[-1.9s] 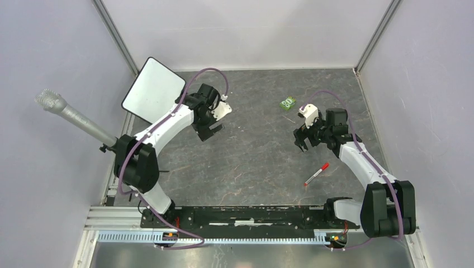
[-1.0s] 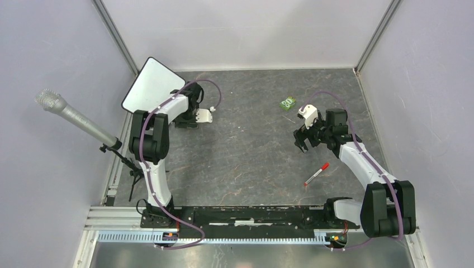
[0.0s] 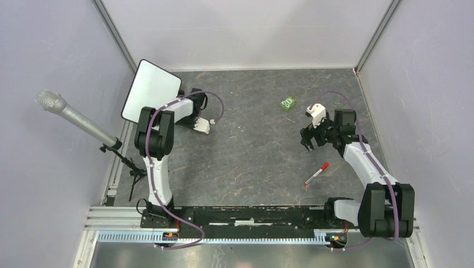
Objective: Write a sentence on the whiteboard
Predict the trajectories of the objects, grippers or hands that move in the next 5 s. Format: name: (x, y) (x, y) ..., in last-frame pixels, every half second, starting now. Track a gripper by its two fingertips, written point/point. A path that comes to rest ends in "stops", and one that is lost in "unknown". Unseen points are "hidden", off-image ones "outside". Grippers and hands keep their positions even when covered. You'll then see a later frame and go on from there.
whiteboard with black frame: (151, 93) (183, 98) (210, 117) (229, 137) (243, 156) (246, 162) stops
white and red marker: (316, 175) (316, 175) (316, 175) (316, 175) (316, 175) (316, 175) (316, 175) (316, 175) hidden hidden (313, 166)
robot's left gripper: (176, 122)/(175, 123) (198, 134)/(197, 135) (220, 153)/(219, 154) (233, 176)/(231, 176) (244, 196)/(243, 197) (254, 197)/(241, 205) (267, 175)/(258, 192) (260, 144)/(260, 163) (254, 118)/(260, 134) (248, 104)/(257, 118) (240, 87)/(253, 98)
robot's right gripper: (301, 141)/(316, 129) (308, 140)/(324, 129) (314, 139)/(331, 127) (316, 141)/(332, 130) (316, 146)/(333, 134) (319, 150)/(335, 137) (320, 162)/(331, 146) (316, 174)/(314, 156) (314, 182)/(307, 168) (314, 177)/(310, 173) (305, 166)/(305, 166)

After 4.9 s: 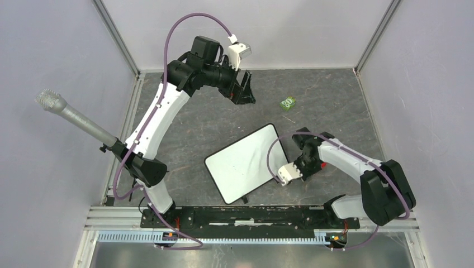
white and red marker: (315, 174) (299, 106) (284, 81) (285, 79) (284, 79) (282, 82) (270, 108) (268, 115) hidden hidden hidden
red marker cap: (323, 165) (308, 111) (280, 94) (278, 93) (276, 93) (271, 96) (255, 114) hidden hidden hidden hidden
robot's left gripper: (241, 89)/(254, 100) (225, 70)/(241, 78) (238, 84)/(248, 92) (268, 92)/(278, 103) (268, 95)/(277, 101) (273, 100)/(273, 100) (251, 117)/(251, 117) (246, 124)/(246, 124) (250, 124)/(250, 124) stops
robot's right gripper: (308, 172)/(308, 172) (296, 105)/(296, 105) (285, 71)/(285, 71) (286, 76)/(286, 76) (283, 79)/(283, 79) (280, 79)/(282, 80) (273, 98)/(278, 93) (267, 114)/(270, 107) (264, 117)/(266, 113) (263, 119)/(264, 115) (264, 119)/(264, 118)

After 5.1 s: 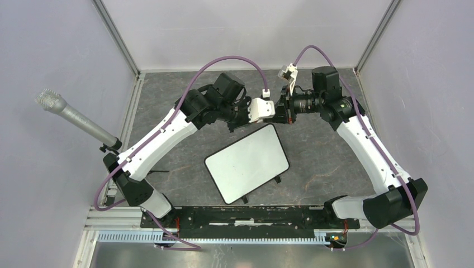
white and red marker: hidden (280, 106) (288, 101) (289, 109) (288, 116) (284, 121) (281, 124) (275, 134) (265, 146) (252, 152) (239, 157)
robot's left gripper: (250, 124)/(250, 124) (248, 122)/(248, 122) (220, 115)/(220, 115) (198, 122)/(198, 122) (190, 130)/(190, 130) (187, 128)/(191, 129) (188, 129)/(199, 132) (202, 119)/(217, 126) (211, 133)/(220, 140) (215, 146)/(219, 149) (222, 153)/(222, 154)
robot's right gripper: (264, 119)/(264, 118) (273, 111)/(273, 110) (287, 99)/(288, 98) (288, 108)/(289, 107) (287, 114)/(288, 113) (284, 120)/(284, 119) (279, 124)/(280, 122) (273, 129)/(273, 127) (263, 150)/(264, 148) (242, 161)/(242, 159) (235, 159)/(235, 157)

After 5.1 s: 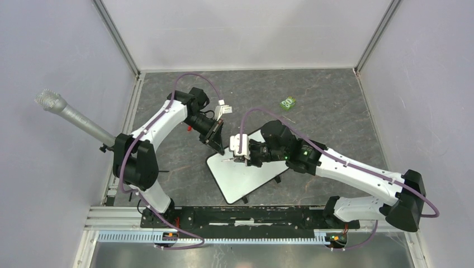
robot's right gripper: (234, 159)/(234, 157) (228, 163)/(228, 161) (225, 163)/(225, 161) (221, 162)/(221, 160) (222, 160)/(222, 158) (226, 159)/(226, 157) (230, 156)/(230, 154) (230, 160)/(230, 158) (228, 159)/(228, 157) (230, 163)/(230, 161) (231, 169)/(231, 167)

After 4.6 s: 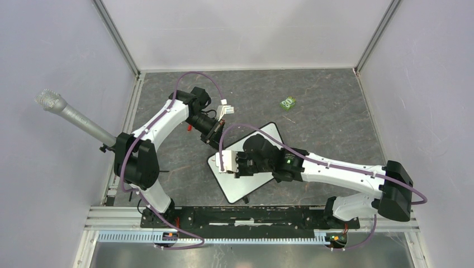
white and red marker: (233, 169) (234, 165) (236, 162) (234, 163) (235, 164) (236, 166) (236, 164) (236, 161) stops
robot's right gripper: (230, 166)/(230, 164) (231, 166)/(231, 164) (234, 160)/(234, 158) (232, 162)/(232, 160) (233, 163)/(233, 161) (236, 164)/(236, 162) (235, 160)/(236, 158) (233, 161)/(233, 159) (237, 158)/(237, 156) stops

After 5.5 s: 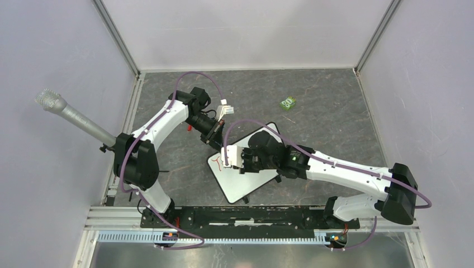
white and red marker: (237, 164) (238, 162) (240, 155) (240, 151) (240, 157) (242, 160) (243, 156) stops
robot's right gripper: (237, 163)/(237, 161) (239, 162)/(239, 160) (240, 148)/(240, 146) (240, 147)/(240, 146) (239, 156)/(239, 154) (242, 159)/(242, 157) (245, 155)/(245, 153) (242, 152)/(243, 150) (241, 154)/(242, 152) (243, 159)/(243, 157) (244, 153)/(245, 151)

